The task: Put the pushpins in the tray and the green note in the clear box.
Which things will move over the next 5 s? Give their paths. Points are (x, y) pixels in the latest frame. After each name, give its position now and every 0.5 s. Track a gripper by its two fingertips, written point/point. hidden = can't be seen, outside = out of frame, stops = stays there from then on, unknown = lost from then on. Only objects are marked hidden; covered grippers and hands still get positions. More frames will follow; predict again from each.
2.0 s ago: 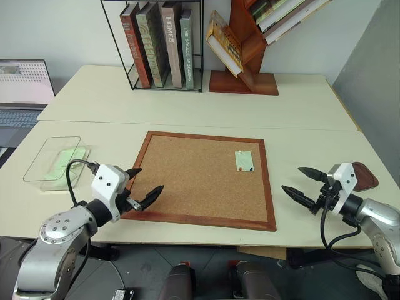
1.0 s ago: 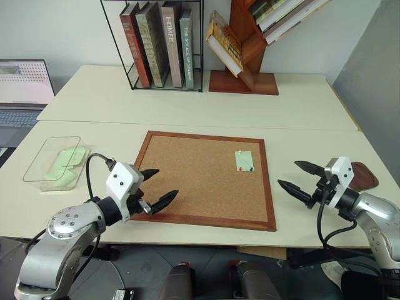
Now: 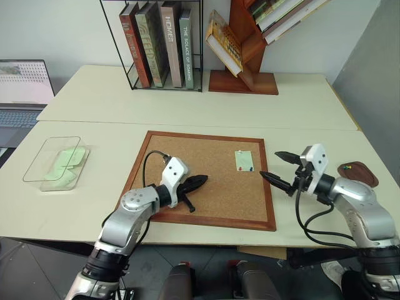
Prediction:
white pushpin: (239, 152) (240, 152) (239, 152) (240, 150) (240, 148) (243, 142) hidden hidden hidden (365, 170) (364, 171)
left gripper: (208, 176)/(208, 178) (209, 180)/(209, 182) (208, 182)/(209, 184) (209, 183)/(209, 185) (208, 184)/(209, 186) (209, 186)/(210, 188) stops
right gripper: (274, 153)/(259, 172) (258, 142)/(241, 158) (247, 144)/(236, 155) (241, 149)/(238, 152) (239, 146)/(238, 148) (265, 145)/(264, 147) (347, 163)/(345, 167) (359, 169)/(357, 172) (363, 165)/(349, 175) (295, 160)/(281, 170) (260, 163)/(249, 174)

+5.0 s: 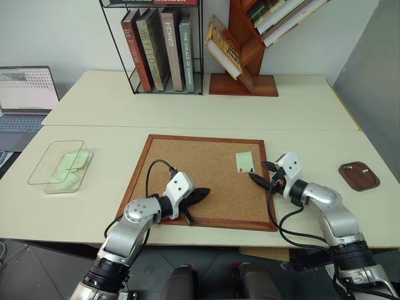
blue pushpin: (251, 170) (251, 170) (251, 169) hidden hidden hidden hidden hidden (361, 177) stops
right gripper: (261, 163)/(249, 174) (252, 166)/(248, 171) (250, 167)/(249, 169) (290, 163)/(288, 166) (340, 160)/(339, 163) (359, 175)/(358, 178) (361, 174)/(359, 178) (368, 163)/(353, 173) (305, 142)/(285, 151) (268, 156)/(256, 166) (250, 164)/(244, 170)

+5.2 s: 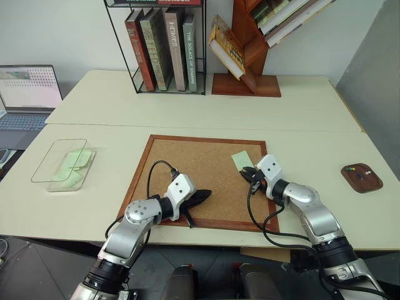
red pushpin: (242, 171) (240, 167) (239, 161) (237, 155) (233, 154) (230, 153) (231, 152) (245, 141) (255, 133) hidden hidden
green note: (243, 163) (242, 160) (241, 157) (239, 154) (235, 152) (230, 152) (227, 155) (227, 162) (227, 168) (227, 171) (229, 171)
left gripper: (211, 191)/(211, 193) (208, 183)/(212, 188) (205, 174)/(212, 182) (201, 165)/(213, 176) (212, 148)/(223, 166) (224, 141)/(230, 160) (231, 151)/(230, 160) (232, 160)/(232, 165) (231, 169)/(233, 170) (230, 173)/(231, 174) (232, 173)/(233, 174)
right gripper: (243, 167)/(239, 172) (240, 164)/(238, 168) (238, 159)/(236, 162) (236, 153)/(234, 157) (232, 152)/(231, 155) (229, 151)/(227, 155) (231, 150)/(228, 153) (244, 139)/(242, 142) (274, 138)/(273, 140) (354, 169)/(353, 172) (364, 175)/(359, 180)

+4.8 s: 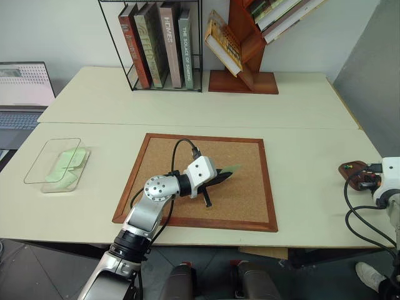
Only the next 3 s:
green note: (229, 171) (229, 172) (207, 157) (149, 136) (62, 138) (55, 157) (61, 169)
left gripper: (231, 172)/(233, 174) (232, 174)/(234, 175) (210, 159)/(211, 161) (153, 138)/(155, 140) (68, 141)/(70, 144) (49, 153)/(60, 153) (40, 154)/(62, 151)
right gripper: (362, 177)/(361, 179) (368, 173)/(355, 181) (333, 156)/(317, 172) (269, 141)/(254, 165) (213, 156)/(208, 185) (209, 160)/(204, 190) (208, 159)/(203, 189)

